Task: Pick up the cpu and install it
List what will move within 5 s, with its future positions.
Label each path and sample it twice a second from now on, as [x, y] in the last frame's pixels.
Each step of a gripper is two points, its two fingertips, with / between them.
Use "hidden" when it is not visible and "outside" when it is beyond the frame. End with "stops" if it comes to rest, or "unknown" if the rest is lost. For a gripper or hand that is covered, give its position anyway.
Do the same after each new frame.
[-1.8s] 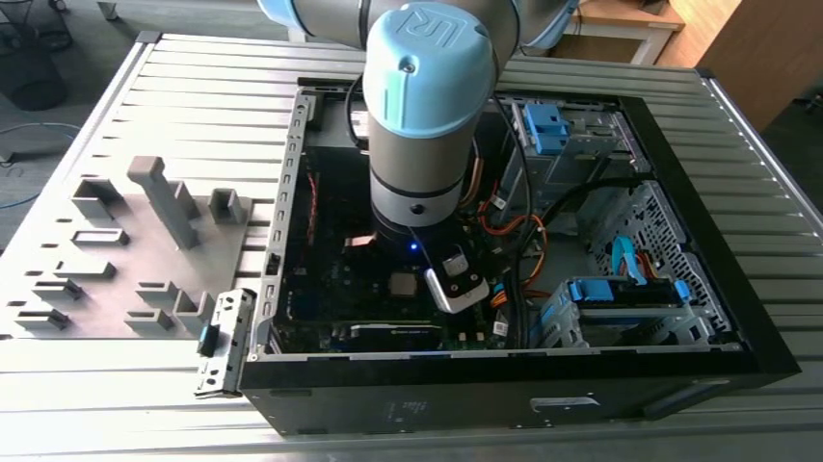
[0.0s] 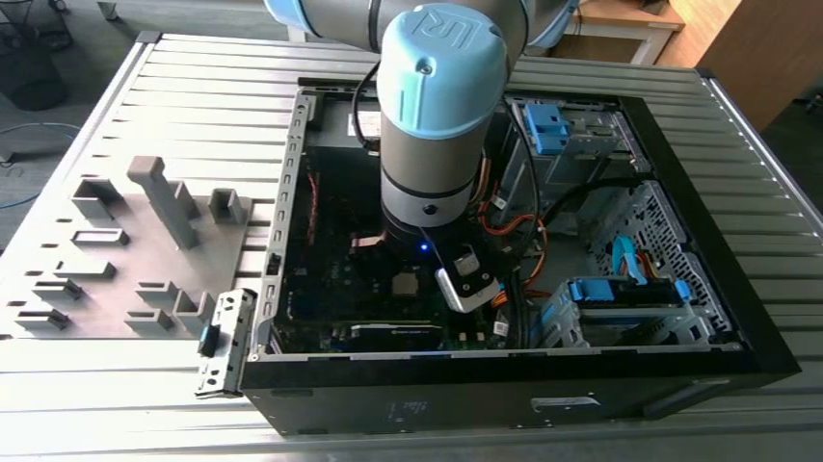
gripper: [439, 288]/[401, 289] [440, 288]/[401, 289] [440, 288]/[401, 289] [442, 288]/[399, 289] [442, 284]/[399, 286] [442, 284]/[399, 285] [442, 284]/[399, 285] [434, 284]/[390, 285] [430, 284]/[387, 285] [429, 284]/[387, 285] [422, 285]/[395, 286]

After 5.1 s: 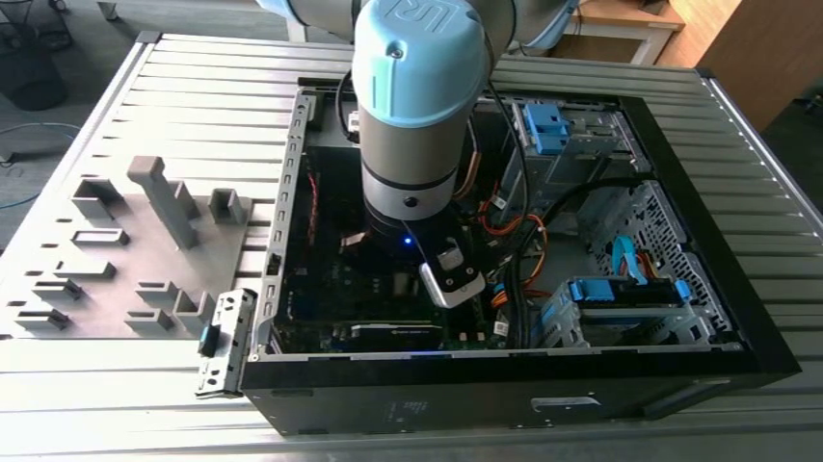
gripper: [420, 285]/[396, 286] [412, 286]/[404, 286] [408, 286]/[408, 286] [414, 286]/[414, 286] [415, 287]/[415, 287] [415, 288]/[414, 288] [415, 288]/[414, 288] [415, 288]/[414, 288] [415, 286]/[415, 286] [416, 282]/[415, 282] [416, 277]/[416, 277]

